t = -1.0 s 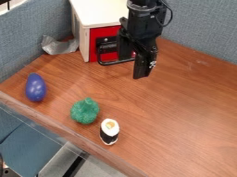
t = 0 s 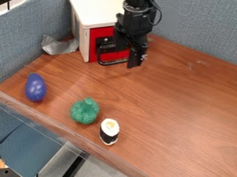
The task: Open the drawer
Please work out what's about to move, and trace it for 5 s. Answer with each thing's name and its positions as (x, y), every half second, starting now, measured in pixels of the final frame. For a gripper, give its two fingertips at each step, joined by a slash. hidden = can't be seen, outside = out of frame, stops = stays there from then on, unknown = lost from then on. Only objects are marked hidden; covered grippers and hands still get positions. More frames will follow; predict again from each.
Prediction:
red-fronted wooden drawer: (105, 33) (105, 33) (105, 33) (105, 33) (105, 33) (106, 36) (109, 45) (113, 51) (116, 54) (119, 57) (122, 58)
black robot gripper: (133, 67)/(121, 51) (128, 68)/(118, 53) (125, 72)/(117, 56) (125, 78)/(118, 62) (123, 76)/(120, 68) (124, 78)/(122, 73) (129, 88)/(127, 84) (135, 96)/(133, 91) (140, 100)/(138, 95) (147, 102)/(144, 97) (155, 102)/(152, 97)

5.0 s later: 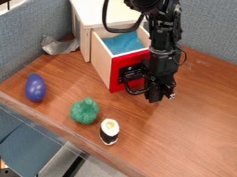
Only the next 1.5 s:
black robot gripper: (155, 102)/(152, 97) (155, 102)/(152, 98) (153, 106)/(150, 101) (151, 109)/(148, 104)

